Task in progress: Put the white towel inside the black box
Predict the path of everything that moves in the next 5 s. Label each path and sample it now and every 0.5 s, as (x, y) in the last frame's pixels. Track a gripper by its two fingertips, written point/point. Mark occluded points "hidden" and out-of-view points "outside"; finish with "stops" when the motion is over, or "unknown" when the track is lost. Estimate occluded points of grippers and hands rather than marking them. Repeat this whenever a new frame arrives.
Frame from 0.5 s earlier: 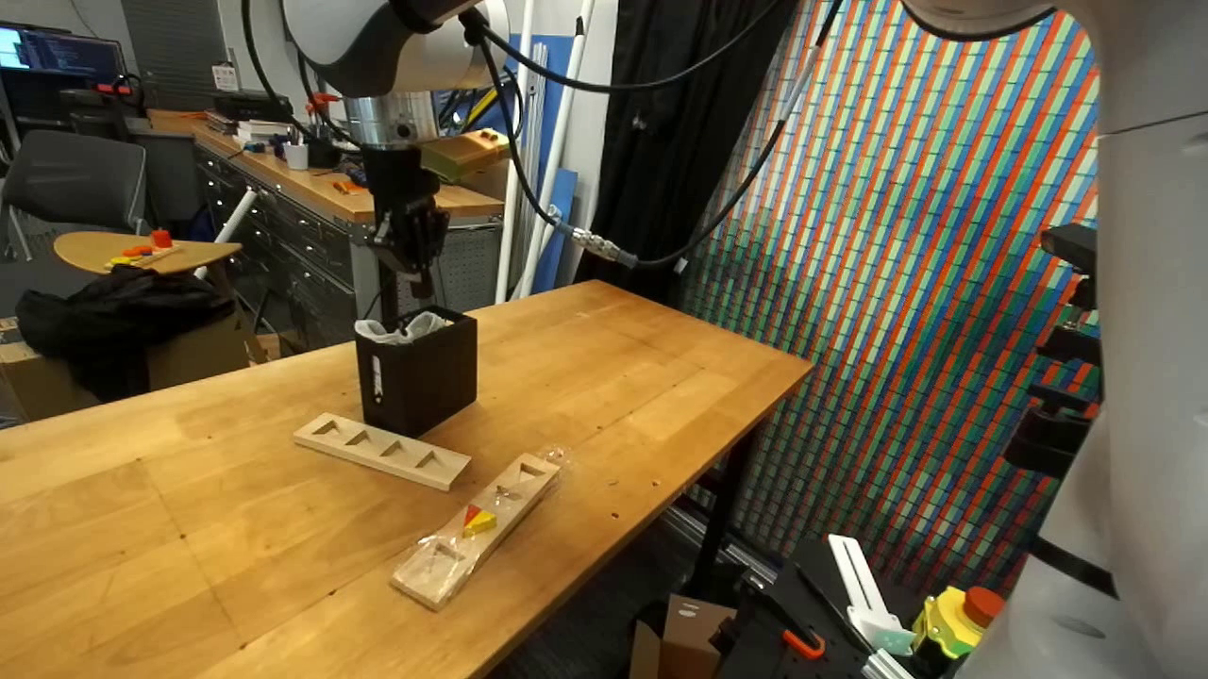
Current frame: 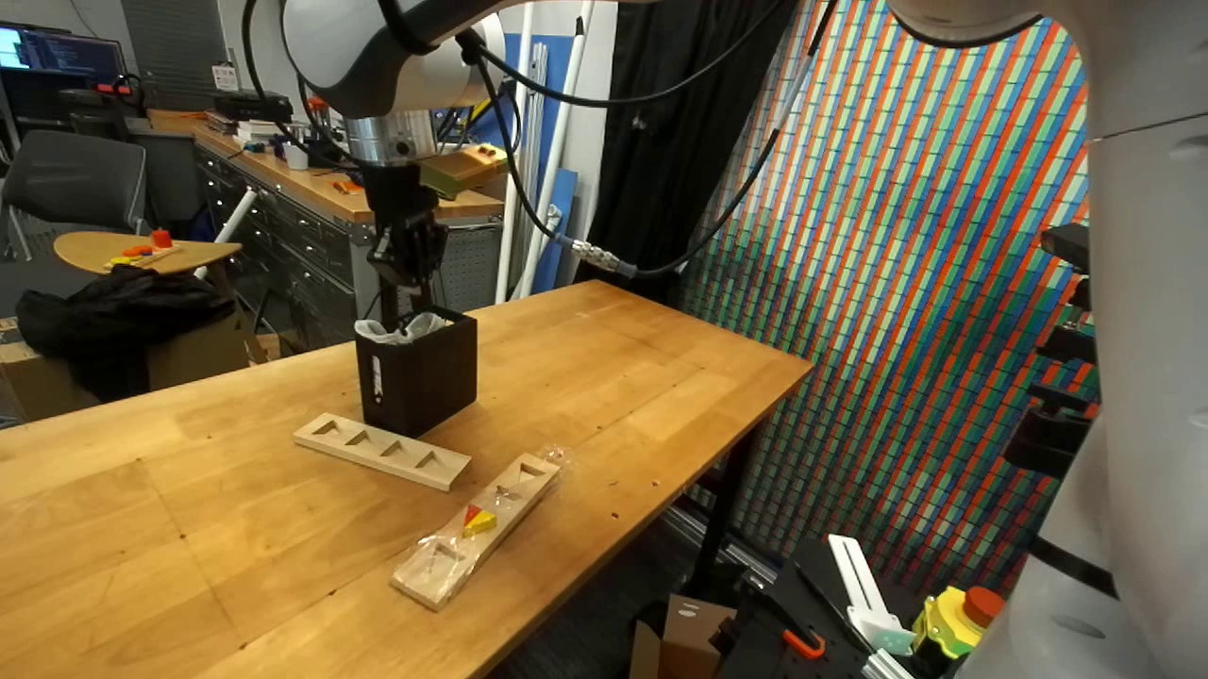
gripper: (425, 307)/(424, 308) (423, 320)/(423, 320) (421, 336)/(420, 336) (420, 348)/(420, 348) (419, 362)/(418, 362) (420, 377)/(419, 377) (419, 375)/(419, 375) (408, 316)/(408, 316) (371, 293)/(370, 293) (358, 306)/(358, 307) (365, 323)/(365, 323)

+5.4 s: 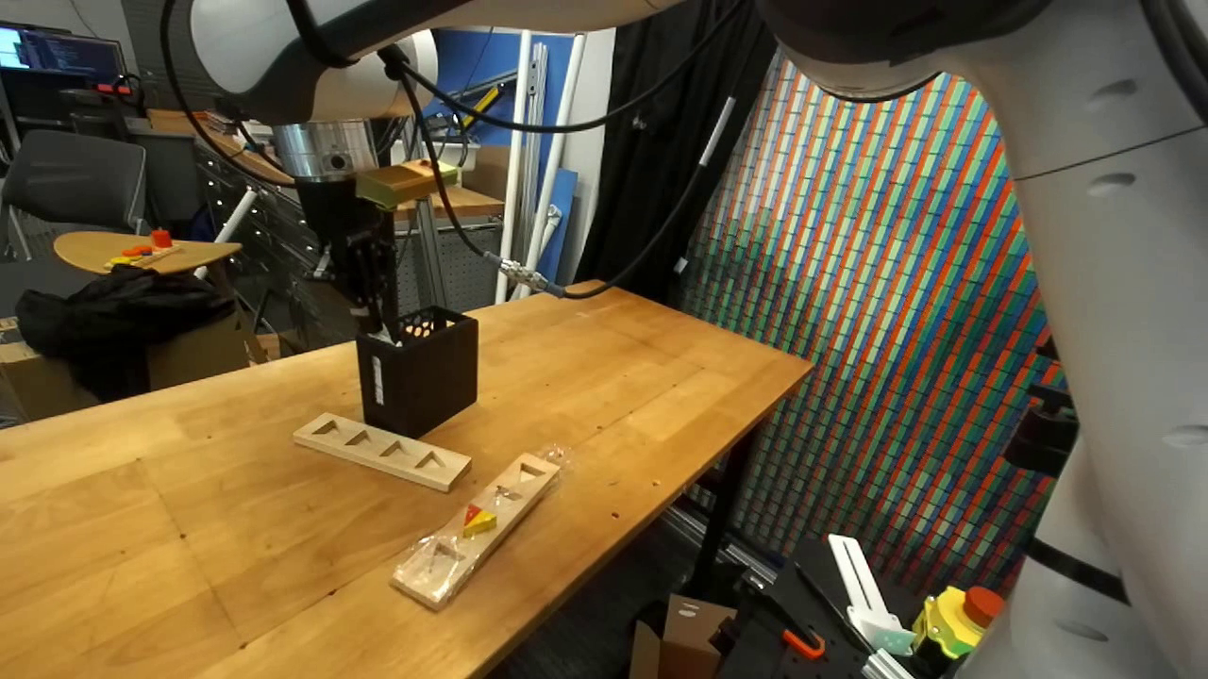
gripper: (375, 329)/(374, 329) (386, 332)/(385, 332) (396, 338)/(396, 338) (406, 347)/(405, 347) (408, 359)/(408, 359) (405, 379)/(405, 379) (403, 405)/(403, 405) (408, 390)/(408, 390) (408, 293)/(407, 293) (420, 236)/(406, 240) (421, 241)/(407, 245)

